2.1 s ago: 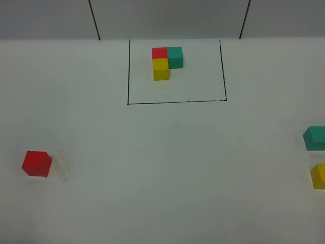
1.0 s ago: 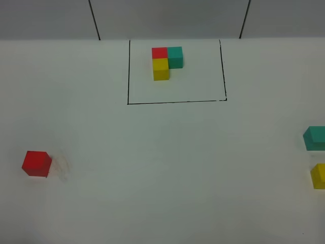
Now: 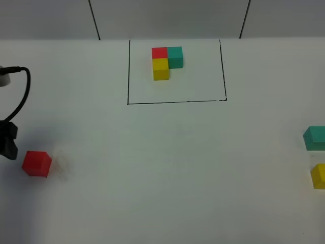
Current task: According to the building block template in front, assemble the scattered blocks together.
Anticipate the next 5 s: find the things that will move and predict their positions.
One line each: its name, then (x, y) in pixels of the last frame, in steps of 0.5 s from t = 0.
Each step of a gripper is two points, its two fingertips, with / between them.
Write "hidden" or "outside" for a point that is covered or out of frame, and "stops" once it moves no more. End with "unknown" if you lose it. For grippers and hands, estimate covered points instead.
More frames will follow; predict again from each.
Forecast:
red cube: (37, 164) (37, 164) (37, 164) (37, 164) (34, 164) (67, 136) (99, 109) hidden (158, 109) (169, 112) (171, 113)
left gripper: (0, 160)/(13, 158) (8, 163)/(35, 162) (17, 166)/(56, 165) (12, 173)/(52, 172) (21, 175)/(44, 174) (53, 144)/(75, 148) (85, 112)/(106, 121) (144, 113)/(156, 118) (156, 111)/(154, 126) (166, 114)/(164, 129) (169, 115)/(167, 131)

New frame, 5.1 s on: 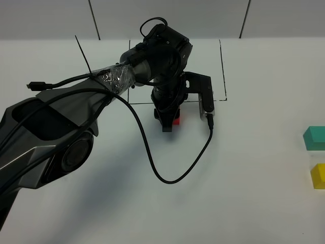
left gripper: (169, 115)/(167, 131) (169, 115)/(167, 132) (163, 97)/(169, 114) (79, 76)/(106, 85) outside outside outside outside outside outside outside

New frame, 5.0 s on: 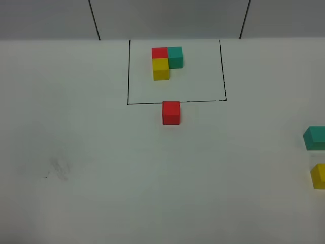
teal cube: (316, 138) (316, 138) (316, 138) (316, 138) (316, 138) (316, 138) (316, 138) (318, 138) (294, 124) (253, 108) (210, 104)
right gripper: outside outside outside (296, 140)/(324, 140) (300, 133)/(324, 133) (310, 138)/(324, 137) (308, 144)/(324, 142) (310, 144)/(324, 143) (287, 135)/(302, 128) (250, 124)/(260, 111) (216, 122)/(213, 106)

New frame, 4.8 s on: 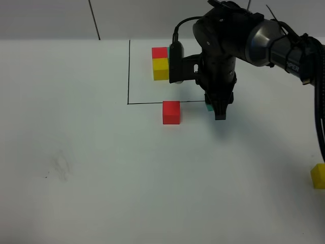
teal cube: (215, 100) (199, 111) (197, 111) (196, 111) (194, 112) (191, 113) stops
right gripper: (220, 119)/(217, 103) (208, 128)/(205, 112) (205, 128)/(202, 111) (204, 128)/(202, 111) (202, 128)/(200, 112) (201, 129)/(198, 113) (200, 129)/(197, 112) (201, 129)/(197, 111) (202, 117)/(199, 97) (204, 109)/(201, 86) outside

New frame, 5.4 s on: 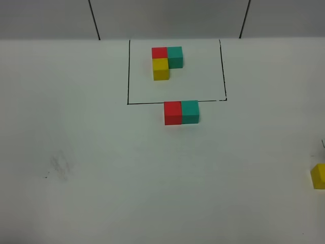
yellow cube: (323, 176) (323, 176) (323, 176) (323, 176) (323, 176) (310, 161) (275, 148) (229, 145) (191, 135) (176, 141) (173, 136)
right gripper: outside (321, 163)/(324, 163) (313, 178)/(324, 178) (310, 182)/(324, 181) (314, 183)/(324, 182) (302, 168)/(321, 167) (268, 155)/(292, 156) (218, 152)/(242, 153) (177, 142)/(203, 141) (163, 146)/(189, 146) (159, 143)/(185, 140)

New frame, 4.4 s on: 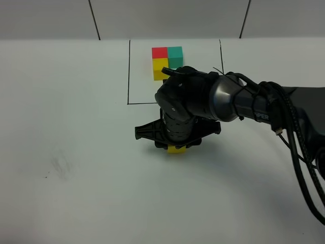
yellow cube: (176, 141) (173, 136) (173, 133) (174, 131) (173, 129) (173, 128) (173, 128) (173, 128) (177, 128) stops
right gripper: (163, 147)/(189, 146) (160, 143)/(186, 141) (159, 140)/(185, 137) (160, 137)/(186, 136) (159, 135)/(185, 134) (159, 135)/(185, 133) (159, 135)/(185, 133) (160, 135)/(186, 133) (158, 132)/(200, 129) (155, 106)/(222, 100) (197, 84)/(264, 70)

